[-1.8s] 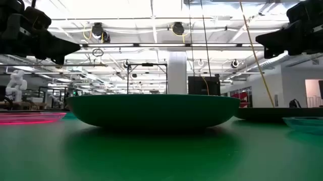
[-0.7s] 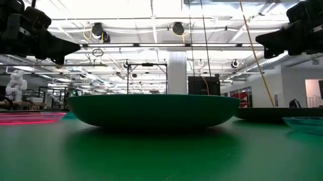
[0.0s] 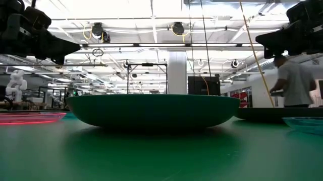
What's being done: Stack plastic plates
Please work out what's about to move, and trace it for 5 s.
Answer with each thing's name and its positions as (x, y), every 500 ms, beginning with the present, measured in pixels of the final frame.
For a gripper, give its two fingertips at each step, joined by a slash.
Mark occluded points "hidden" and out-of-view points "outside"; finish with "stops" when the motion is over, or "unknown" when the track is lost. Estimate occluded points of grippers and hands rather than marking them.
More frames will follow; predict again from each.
robot's left gripper: (79, 47)/(78, 46) (79, 47)/(78, 46) (79, 47)/(78, 46) (79, 47)/(78, 46) (79, 47)/(78, 46) (79, 47)/(78, 46) (79, 48)/(79, 47) (83, 33)/(82, 32) outside (138, 0)/outside (148, 3)/(148, 2)
robot's right gripper: (259, 43)/(259, 43) (259, 43)/(259, 43) (259, 43)/(259, 43) (259, 40)/(258, 40) outside outside (238, 3)/(238, 3) (257, 21)/(257, 21) (257, 23)/(257, 23) (272, 35)/(272, 35) (301, 75)/(303, 75)

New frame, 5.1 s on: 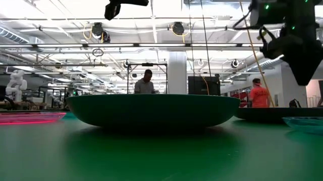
dark grey plastic plate: (281, 115) (281, 115) (280, 113) (270, 114) (248, 90) (220, 41) (201, 39) (186, 46) (185, 41) (187, 30) (155, 44)
robot's left gripper: (148, 3)/(148, 2) (148, 4)/(148, 3) (148, 5)/(148, 3) (146, 7)/(147, 6) (146, 11)/(147, 9) (144, 19)/(150, 8) (143, 28)/(155, 7) (150, 50)/(164, 33) (158, 44)/(159, 43) (159, 38)/(160, 36) (136, 48)/(137, 46)
robot's right gripper: (298, 80)/(301, 80) (279, 93)/(284, 93) (274, 108)/(277, 108) (271, 109)/(271, 109) (263, 84)/(263, 84) (243, 47)/(244, 47) (229, 45)/(229, 45) (217, 50)/(217, 51) (213, 49)/(214, 50) (237, 39)/(241, 47) (253, 27)/(251, 36)

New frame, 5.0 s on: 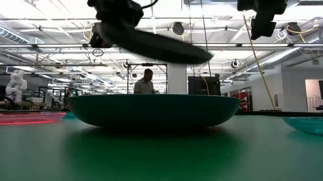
dark grey plastic plate: (155, 44) (149, 83) hidden hidden hidden hidden hidden hidden hidden hidden hidden
robot's left gripper: (136, 48)/(137, 46) (137, 84)/(139, 82) (136, 99)/(140, 96) (128, 105)/(139, 97) (146, 73)/(156, 64) (132, 80)/(139, 77) (120, 92)/(128, 90) (120, 109)/(128, 107) (125, 114)/(130, 114) (134, 107)/(134, 107) (140, 77)/(140, 77)
robot's right gripper: (253, 27)/(251, 36) (248, 27)/(246, 36) (240, 29)/(242, 37) (225, 17)/(229, 27) (222, 20)/(228, 29) (233, 30)/(239, 37) (237, 33)/(241, 39) (243, 31)/(245, 38) (236, 30)/(239, 37) (227, 25)/(232, 34) (220, 37)/(228, 44)

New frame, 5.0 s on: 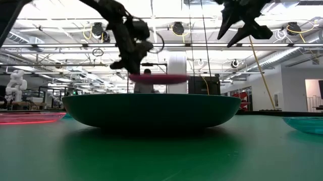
opaque pink plastic plate: (159, 79) (171, 68) (183, 57) (181, 63) (187, 62) (192, 49) (164, 44) (159, 62) (161, 85) (158, 93) (154, 97)
robot's left gripper: (140, 77)/(140, 77) (148, 61)/(148, 61) (155, 63)/(155, 62) (153, 63)/(154, 63) (151, 62)/(161, 54) (119, 53)/(128, 47) (113, 55)/(119, 50) (107, 54)/(111, 49) (109, 50)/(112, 43) (113, 46)/(116, 37) (116, 37)/(117, 24)
robot's right gripper: (220, 37)/(228, 44) (209, 40)/(217, 48) (204, 52)/(211, 59) (205, 63)/(207, 65) (211, 60)/(211, 60) (222, 45)/(222, 46) (201, 42)/(202, 43) (183, 68)/(184, 69) (198, 81)/(201, 83) (202, 70)/(212, 79) (229, 42)/(235, 52)

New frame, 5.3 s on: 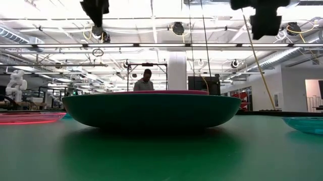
green plastic plate: (151, 111) (151, 111) (151, 111) (151, 111) (151, 111) (151, 111) (151, 111) (151, 111) (151, 111) (171, 112) (182, 112)
dark grey plastic plate: hidden hidden hidden hidden hidden hidden hidden hidden (142, 96) (164, 93) hidden
opaque pink plastic plate: (151, 100) (151, 100) (151, 100) (151, 100) (158, 93) (165, 86) (154, 91) (142, 93) (140, 85) (174, 87) (191, 97)
robot's left gripper: (100, 26)/(94, 9) (90, 43)/(86, 38) (93, 90)/(88, 89) (95, 99)/(92, 99) (91, 104)/(87, 104) (114, 105)/(112, 104) (113, 81)/(112, 80) (88, 100)/(84, 99) (95, 107)/(91, 107) (123, 104)/(122, 103) (145, 61)/(145, 59)
robot's right gripper: (254, 26)/(254, 36) (271, 17)/(267, 27) (280, 13)/(276, 24) (276, 15)/(274, 24) (276, 15)/(273, 24) (276, 15)/(273, 24) (275, 15)/(273, 24) (273, 13)/(271, 23) (273, 13)/(271, 23) (273, 12)/(270, 22) (258, 5)/(257, 17)

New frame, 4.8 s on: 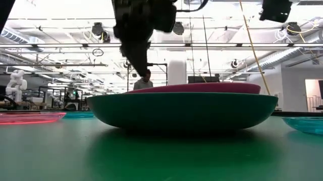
opaque pink plastic plate: (191, 97) (191, 97) (191, 97) (184, 95) (182, 94) stops
robot's left gripper: (145, 75)/(145, 73) (141, 57)/(141, 55) (117, 57)/(117, 55) (90, 53)/(89, 50) (91, 55)/(90, 52) (82, 58)/(82, 54) (61, 60)/(62, 58) (66, 61)/(66, 59) (80, 54)/(81, 50) (62, 62)/(63, 57) (54, 58)/(54, 54)
robot's right gripper: (263, 6)/(261, 17) (250, 14)/(249, 24) (250, 74)/(250, 75) (239, 76)/(239, 76) (247, 28)/(247, 29) (304, 42)/(304, 42) outside outside outside outside outside

